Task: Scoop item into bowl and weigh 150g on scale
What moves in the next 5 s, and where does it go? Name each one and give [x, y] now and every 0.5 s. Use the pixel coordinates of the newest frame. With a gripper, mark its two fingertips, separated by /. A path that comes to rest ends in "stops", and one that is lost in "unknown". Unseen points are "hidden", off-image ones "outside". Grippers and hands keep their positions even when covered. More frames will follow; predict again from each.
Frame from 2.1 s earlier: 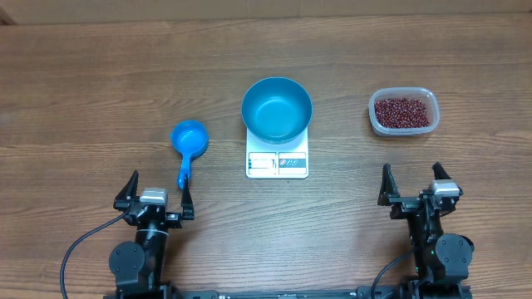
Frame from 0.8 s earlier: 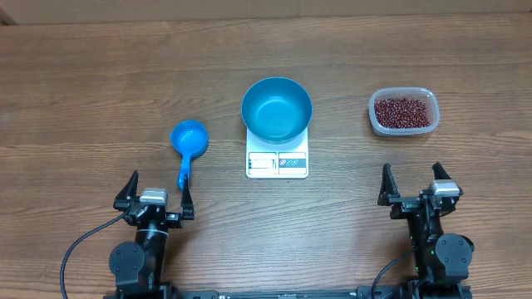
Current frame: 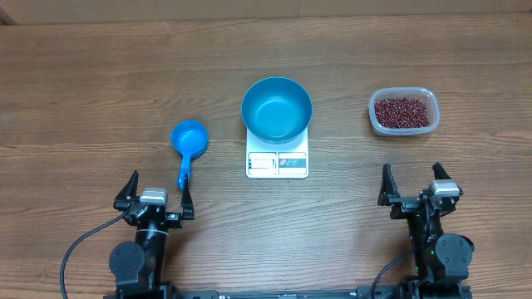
robot's left gripper: [139, 173]/[185, 176] [139, 173]/[185, 176] [139, 173]/[185, 176] [140, 174]/[185, 176] [140, 169]/[188, 176] [138, 148]/[184, 157] [145, 136]/[185, 141] [157, 137]/[197, 144] [163, 146]/[200, 151] [163, 142]/[200, 148] [163, 141]/[200, 147]

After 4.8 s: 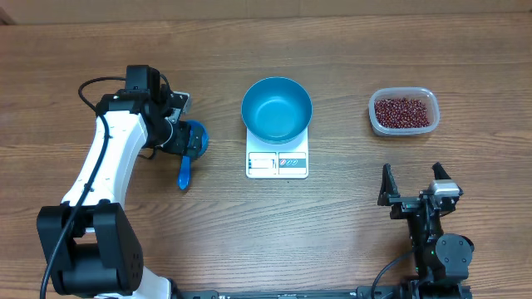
blue measuring scoop: [188, 148] [188, 148] [188, 148] [188, 148] [188, 149] [187, 149] [185, 139] [182, 124] [184, 126] [224, 123] [250, 120]
robot's left gripper: [163, 142]/[200, 147] [165, 141]/[199, 146] [163, 139]/[200, 145] [156, 133]/[194, 139] [160, 142]/[195, 147] [174, 143]/[183, 144] [178, 146]/[179, 146] [168, 126]/[168, 126] [166, 137]/[166, 137] [200, 125]/[201, 125] [239, 138]/[239, 138]

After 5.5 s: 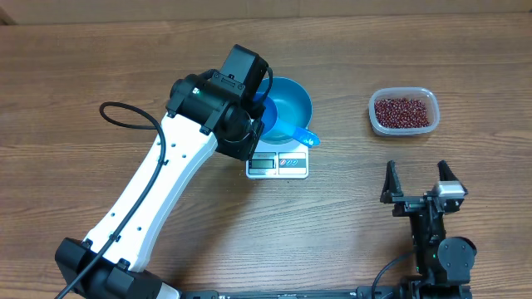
blue measuring scoop: [269, 119] [269, 119] [271, 119] [275, 111] [279, 105] [286, 103] [295, 104] [298, 105] [298, 104] [298, 105] [300, 108]
robot's left gripper: [253, 138]/[253, 138] [252, 140]/[252, 140] [253, 139]/[253, 139] [261, 131]/[261, 130] [264, 124]/[264, 123] [276, 131]/[276, 131] [286, 130]/[286, 129] [286, 129]/[286, 129] [287, 128]/[287, 128] [287, 138]/[288, 119] [282, 150]/[290, 104]
robot's right gripper: [392, 162]/[439, 161] [379, 167]/[422, 156] [370, 122]/[408, 107] [344, 98]/[354, 105] [343, 87]/[346, 108] [315, 98]/[319, 106] [315, 100]/[319, 107] [316, 102]/[319, 105] [317, 104]/[318, 105] [317, 104]/[317, 104] [319, 109]/[319, 109]

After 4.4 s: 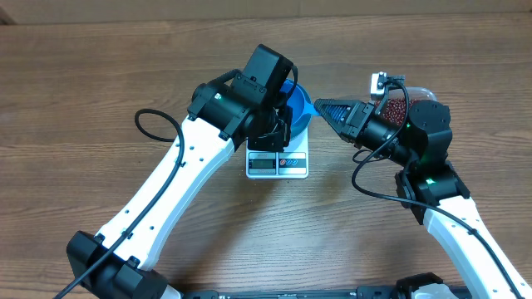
blue measuring scoop: [298, 104] [300, 107] [308, 112] [332, 116] [359, 124] [378, 128] [382, 125] stops
robot's left gripper: [287, 130]/[287, 127] [284, 152]/[290, 105] [244, 130]/[267, 85] [225, 117]/[264, 115] [221, 109]/[268, 120] [251, 109]/[287, 136] [271, 123]/[275, 126] [283, 142]/[284, 142] [296, 153]/[296, 153] [296, 163]/[296, 163] [295, 157]/[296, 157]
robot's right gripper: [317, 104]/[317, 104] [318, 107]/[318, 107] [327, 109]/[327, 109] [343, 113]/[343, 113] [376, 121]/[376, 121] [388, 127]/[388, 127] [392, 127]/[392, 127] stops

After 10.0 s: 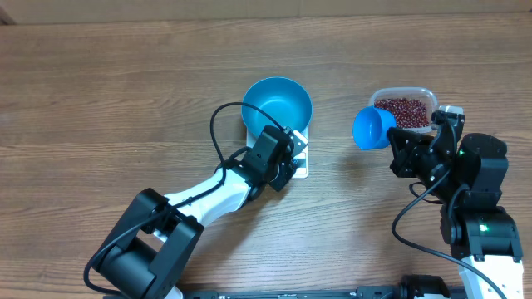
blue measuring scoop: [382, 131] [382, 131] [382, 131] [381, 135] [381, 135] [382, 128] [384, 119] [385, 110] [386, 106] [392, 106] [408, 107]
robot's left gripper: [284, 161]/[284, 161] [284, 160]/[284, 161] [281, 158]/[281, 158] [281, 159]/[281, 159] [278, 166]/[278, 166] [247, 162]/[279, 192] [234, 155]/[269, 184] [234, 155]/[269, 184] [239, 145]/[272, 177] [238, 146]/[271, 178] [240, 141]/[276, 170]
robot's right gripper: [391, 131]/[391, 131] [391, 131]/[391, 131] [391, 131]/[391, 131] [391, 131]/[391, 131] [390, 137]/[390, 137] [393, 125]/[393, 125] [396, 106]/[396, 106] [396, 106]/[396, 106] [397, 106]/[397, 106] [398, 109]/[398, 109] [419, 102]/[419, 102]

